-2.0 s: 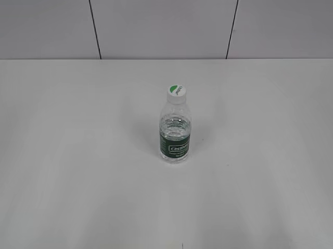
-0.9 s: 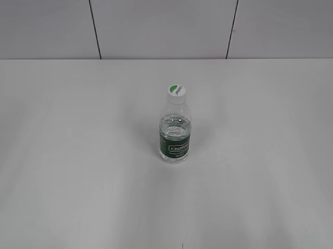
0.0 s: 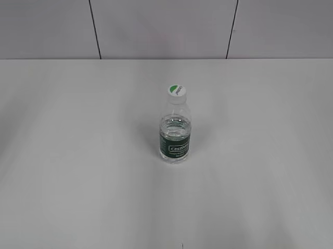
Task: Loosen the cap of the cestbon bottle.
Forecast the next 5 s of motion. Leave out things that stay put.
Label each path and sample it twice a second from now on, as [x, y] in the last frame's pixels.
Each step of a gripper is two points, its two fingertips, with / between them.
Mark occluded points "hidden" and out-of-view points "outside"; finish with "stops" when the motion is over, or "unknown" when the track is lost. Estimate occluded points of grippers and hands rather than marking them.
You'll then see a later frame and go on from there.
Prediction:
robot's left gripper: outside outside [46, 18]/[68, 32] [77, 72]/[90, 89] [104, 108]/[108, 129] [128, 115]/[131, 139] [136, 124]/[143, 146] [146, 130]/[152, 153] [164, 132]/[171, 154] [175, 122]/[184, 143] [176, 125]/[185, 145]

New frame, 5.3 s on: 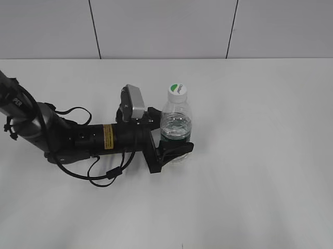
clear water bottle with green label: [176, 126] [176, 126] [176, 127] [176, 128] [176, 128] [178, 134] [174, 133] [173, 131] [172, 130] stops
white and green bottle cap: [177, 92] [177, 92] [178, 93] [178, 94] [177, 94] [181, 101] [177, 99] [175, 97] [174, 95] [173, 93] [173, 93]
robot's left gripper: [184, 125]/[191, 143] [189, 128]/[197, 147] [189, 128]/[197, 146] [190, 132]/[196, 146] [190, 132]/[196, 147] [193, 140]/[197, 157] [188, 139]/[191, 154] [187, 138]/[191, 153] [187, 136]/[191, 152] [187, 135]/[191, 150] [187, 134]/[191, 149]

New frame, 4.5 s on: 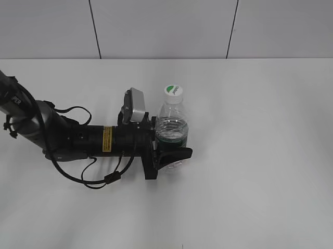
robot's right gripper: outside outside [281, 67]/[308, 64] [195, 68]/[223, 65] [158, 70]/[185, 67] [163, 83]/[190, 80] [159, 94]/[185, 90] [159, 96]/[181, 92] [164, 96]/[179, 92] [164, 99]/[174, 91] [165, 101]/[169, 90]

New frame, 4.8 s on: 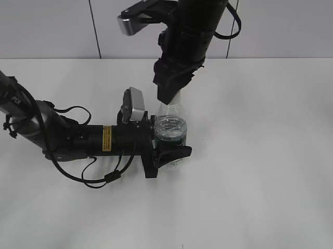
robot's right gripper: [164, 100]/[170, 90] [168, 102]/[166, 89] [171, 102]/[163, 90] [168, 106]/[163, 85] [163, 80]/[184, 63] [155, 75]/[185, 68] [157, 86]/[187, 78] [158, 95]/[187, 86] [162, 96]/[183, 90] [165, 97]/[176, 90] [167, 100]/[169, 89]

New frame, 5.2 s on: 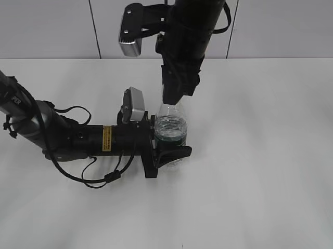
robot's right gripper: [169, 101]/[167, 88] [172, 102]/[165, 89] [171, 103]/[166, 86] [161, 91]/[179, 72] [157, 60]/[187, 51] [152, 76]/[183, 67] [157, 96]/[186, 85] [161, 96]/[189, 85] stops

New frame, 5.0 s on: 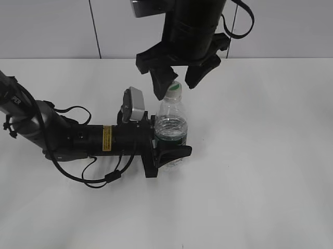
robot's right gripper: [161, 96]/[186, 85] [159, 101]/[184, 90] [156, 90]/[181, 79] [156, 94]/[179, 84] [158, 91]/[182, 81] [158, 92]/[181, 82] [162, 100]/[185, 90] [164, 97]/[183, 88] [168, 97]/[178, 88] [173, 98]/[173, 85] [178, 95]/[170, 82]

